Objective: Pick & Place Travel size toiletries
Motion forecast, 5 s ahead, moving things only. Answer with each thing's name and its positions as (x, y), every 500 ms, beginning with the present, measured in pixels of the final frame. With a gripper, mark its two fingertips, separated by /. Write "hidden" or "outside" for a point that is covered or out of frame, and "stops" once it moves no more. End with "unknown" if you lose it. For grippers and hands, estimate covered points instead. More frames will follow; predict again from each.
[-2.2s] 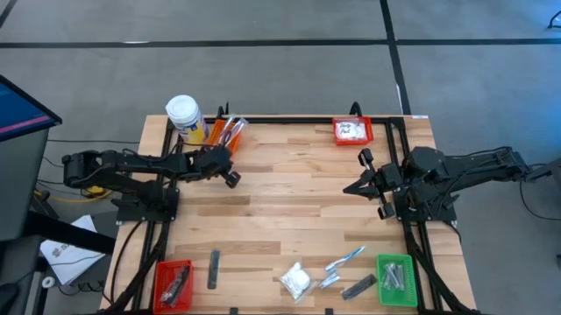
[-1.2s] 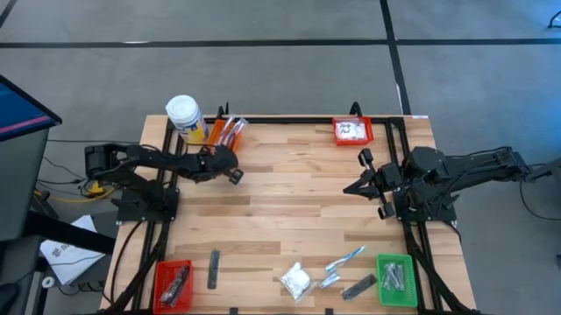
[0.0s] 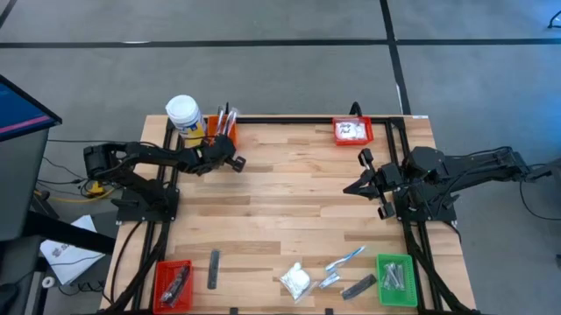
robot's left gripper: (232, 149)/(232, 149) (240, 157)/(240, 158) (248, 176)/(248, 176) (249, 201)/(249, 201) (241, 221)/(241, 221) (232, 241)/(232, 241) (225, 258)/(225, 258) (213, 257)/(213, 257) (210, 258)/(210, 258) (217, 252)/(217, 252) (223, 243)/(223, 243)

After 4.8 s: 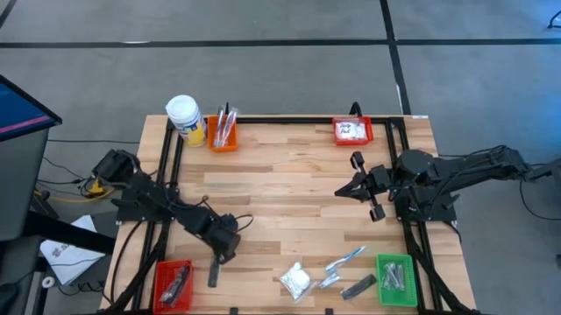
wrapped black comb: (215, 268) (216, 269) (221, 265) (245, 236) (257, 221) (261, 216) (263, 217) (270, 203) (276, 190) stops
robot's left gripper: (223, 244)/(223, 244) (217, 254)/(217, 254) (222, 255)/(222, 255) (245, 227)/(245, 227) (266, 200)/(266, 200) (255, 233)/(255, 233) (252, 228)/(252, 228) (276, 218)/(276, 218) (280, 209)/(280, 209) (275, 186)/(275, 186) (278, 188)/(278, 188)
robot's right gripper: (335, 194)/(335, 194) (335, 194)/(335, 194) (335, 194)/(335, 194) (335, 194)/(335, 194) (335, 194)/(335, 194) (333, 198)/(333, 198) (313, 202)/(313, 202) (311, 203)/(311, 203) (312, 204)/(312, 204) (309, 207)/(309, 202) (306, 208)/(306, 199)

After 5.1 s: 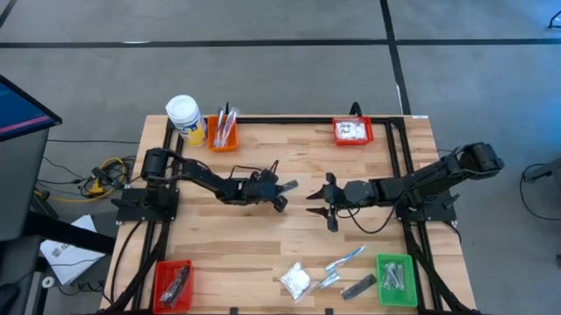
wrapped black comb: (280, 189) (283, 197) stops
robot's left gripper: (281, 190)/(281, 190) (284, 201)/(284, 201) (281, 206)/(281, 206) (275, 206)/(275, 206) (261, 197)/(261, 197) (266, 196)/(266, 196) (267, 196)/(267, 196) (269, 196)/(269, 196) (275, 200)/(275, 200) stops
robot's right gripper: (306, 209)/(306, 199) (306, 210)/(306, 198) (305, 209)/(306, 199) (301, 202)/(302, 194) (297, 198)/(299, 189) (291, 197)/(294, 187) (286, 202)/(289, 189) (288, 198)/(292, 185) (289, 203)/(292, 189) stops

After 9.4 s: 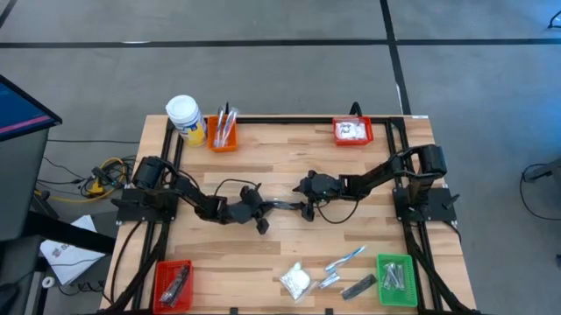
robot's right gripper: (289, 205)/(292, 192) (289, 206)/(292, 193) (289, 207)/(292, 194) (289, 209)/(292, 196) (287, 209)/(290, 197) (282, 213)/(284, 200) (288, 217)/(289, 203) stops

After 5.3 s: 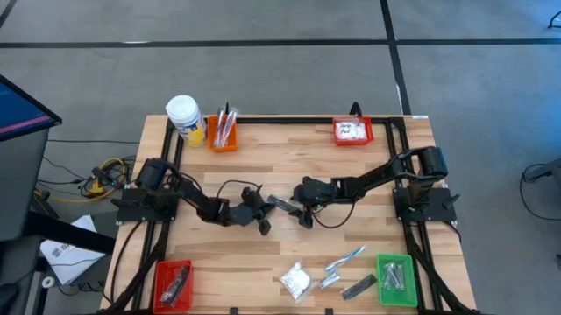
wrapped black comb: (284, 205) (284, 204) (284, 204) (284, 204) (285, 205) (284, 207) (282, 210) (282, 208) (288, 200) (295, 191) (302, 190)
robot's left gripper: (275, 205)/(275, 205) (273, 205)/(274, 205) (277, 204)/(277, 204) (276, 203)/(276, 203) (276, 204)/(276, 204) (276, 204)/(276, 204) (275, 206)/(275, 206) (276, 210)/(276, 210) (276, 218)/(276, 218) (275, 213)/(275, 213) (268, 193)/(268, 193)
robot's right gripper: (288, 214)/(290, 200) (288, 214)/(290, 200) (288, 214)/(290, 201) (287, 213)/(290, 200) (286, 214)/(289, 203) (285, 213)/(286, 210) (285, 210)/(285, 210) (286, 210)/(286, 210) (287, 196)/(287, 196) (300, 197)/(300, 197) (310, 179)/(310, 179)

